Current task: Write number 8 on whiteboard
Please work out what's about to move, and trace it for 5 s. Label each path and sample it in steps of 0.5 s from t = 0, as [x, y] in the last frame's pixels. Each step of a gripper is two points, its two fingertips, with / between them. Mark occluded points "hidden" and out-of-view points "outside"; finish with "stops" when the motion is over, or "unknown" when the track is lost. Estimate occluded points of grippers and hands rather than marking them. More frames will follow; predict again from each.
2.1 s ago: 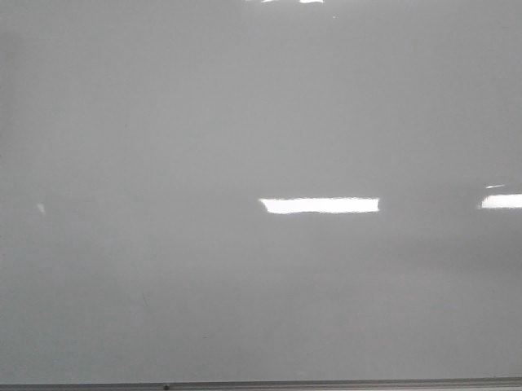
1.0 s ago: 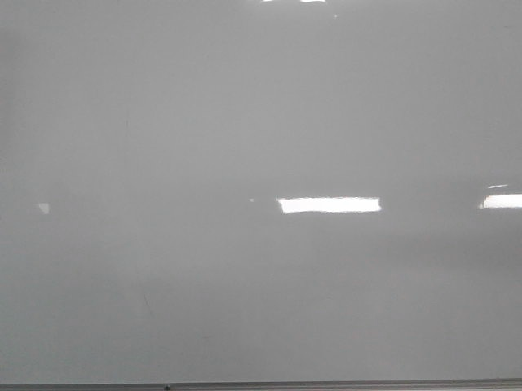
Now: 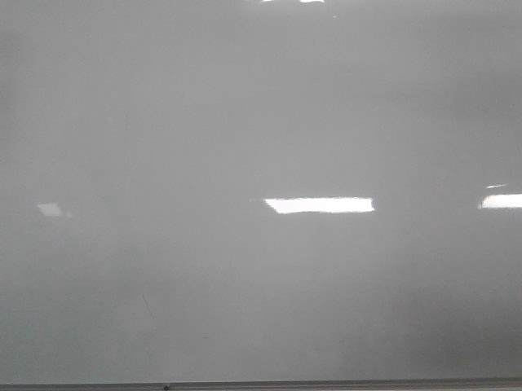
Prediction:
whiteboard marker with red ball taped on: hidden hidden hidden hidden hidden hidden hidden [51, 14] [191, 89] [232, 111] [238, 107]
robot's left gripper: outside outside outside outside outside/[8, 131] outside/[0, 137] outside [11, 91]/[19, 93] [183, 176]/[185, 183] [205, 193]/[204, 203] [216, 184]/[215, 194]
robot's right gripper: outside outside outside outside outside outside outside outside outside [305, 98]/[316, 76] [269, 91]/[280, 80]

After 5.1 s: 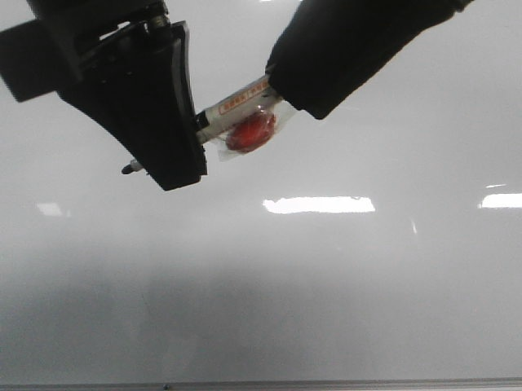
whiteboard marker with red ball taped on: [240, 106] [336, 83] [419, 53] [452, 18] [375, 11] [339, 65] [343, 84] [348, 81] [402, 30] [456, 17] [467, 28]
robot's left gripper: [217, 183]/[216, 194] [219, 151]/[221, 186] [13, 5]/[28, 13] outside/[4, 11] outside/[6, 8] outside/[7, 7] outside/[7, 7] outside/[7, 7] outside/[27, 4] [279, 23]/[306, 45] [407, 27]/[470, 38]
robot's right gripper: [271, 89]/[279, 82] [273, 87]/[279, 81] outside outside outside [337, 56]/[352, 55] [346, 141]/[361, 137] [353, 90]/[369, 87] [412, 38]/[424, 31] outside outside

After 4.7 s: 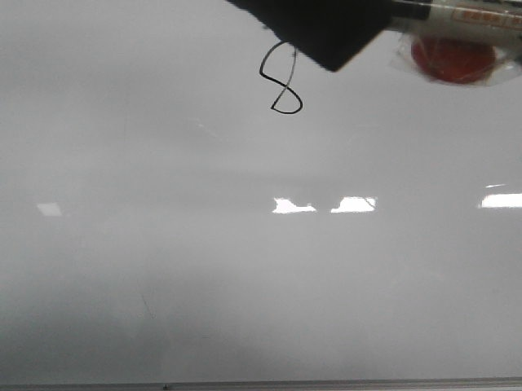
whiteboard marker with red ball taped on: [467, 22] [467, 32] [467, 37] hidden hidden hidden hidden hidden hidden hidden hidden
robot's left gripper: [358, 28]/[409, 49] [414, 48]/[458, 59] [426, 65]/[443, 71] outside outside outside outside outside outside outside outside

